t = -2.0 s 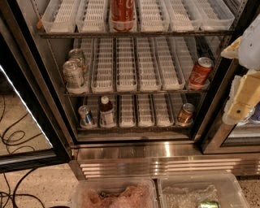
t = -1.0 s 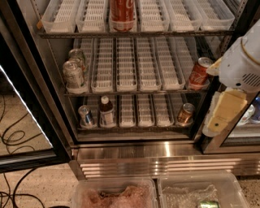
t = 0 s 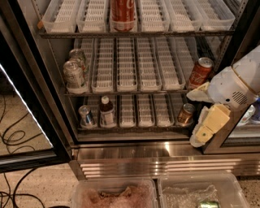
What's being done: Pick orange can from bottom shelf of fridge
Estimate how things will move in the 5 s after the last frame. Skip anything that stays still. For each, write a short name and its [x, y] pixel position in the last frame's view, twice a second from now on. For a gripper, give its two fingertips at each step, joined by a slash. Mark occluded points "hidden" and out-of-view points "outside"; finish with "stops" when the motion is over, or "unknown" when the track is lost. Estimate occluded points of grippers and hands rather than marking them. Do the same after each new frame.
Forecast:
robot gripper with yellow fingers: [194, 145]/[187, 95] [194, 148]/[177, 102] [190, 158]/[150, 119] [181, 153]/[147, 116] [175, 154]/[147, 119] [169, 158]/[146, 129] [166, 162]/[144, 135] [163, 163]/[143, 142] [160, 165]/[143, 146] [158, 169]/[144, 148] [155, 172]/[145, 151]

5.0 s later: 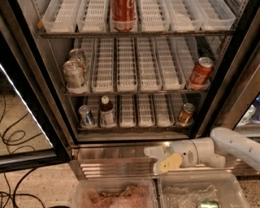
robot gripper with yellow fingers: [155, 172]/[145, 151] [148, 170]/[148, 154] [144, 172]/[151, 154] [138, 177]/[155, 155] [135, 178]/[158, 155] [136, 176]/[161, 153] [136, 171]/[165, 152] [146, 164]/[176, 152] [152, 158]/[187, 147] [155, 151]/[197, 140] [159, 145]/[206, 133]

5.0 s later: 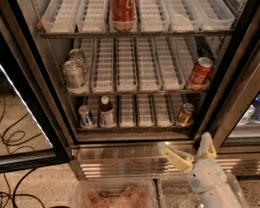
robot gripper with yellow fingers: [159, 145]/[206, 133] [162, 140]/[211, 130] [156, 139]/[206, 127] [152, 139]/[203, 127] [152, 135]/[204, 126] [145, 125]/[194, 122] [141, 124]/[189, 122] [140, 131]/[188, 123] [141, 132]/[189, 123] [143, 131]/[190, 123] [147, 131]/[193, 125]

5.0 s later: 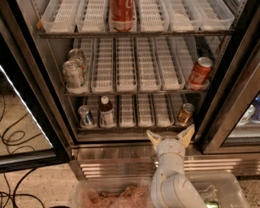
robot gripper with yellow fingers: [147, 131]/[193, 125] [147, 129]/[192, 123] [147, 126]/[190, 120] [149, 124]/[190, 120] [151, 122]/[191, 120] [152, 121]/[192, 121] [153, 120]/[192, 121] [155, 119]/[194, 121] [155, 118]/[194, 121] [157, 116]/[195, 120] [159, 115]/[197, 120]

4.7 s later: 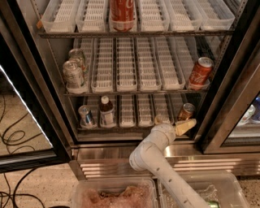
orange can: [186, 113] [186, 113] [186, 113] [186, 113] [186, 113] [186, 113] [186, 113] [185, 112] [184, 109] stops
robot gripper with yellow fingers: [158, 116]/[195, 120] [159, 115]/[198, 120] [161, 114]/[201, 119] [161, 114]/[201, 119] [162, 113]/[202, 119] [161, 113]/[201, 119] [161, 113]/[201, 119] [169, 110]/[195, 115] [180, 109]/[188, 111] stops

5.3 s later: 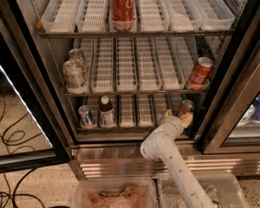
robot gripper with yellow fingers: [170, 109]/[193, 113] [162, 111]/[202, 118] [163, 110]/[203, 119] [166, 110]/[203, 119] [175, 110]/[203, 119] [179, 111]/[203, 119] [179, 111]/[203, 119] [180, 111]/[202, 118] [184, 108]/[188, 108] [180, 106]/[184, 107] [178, 106]/[182, 107]

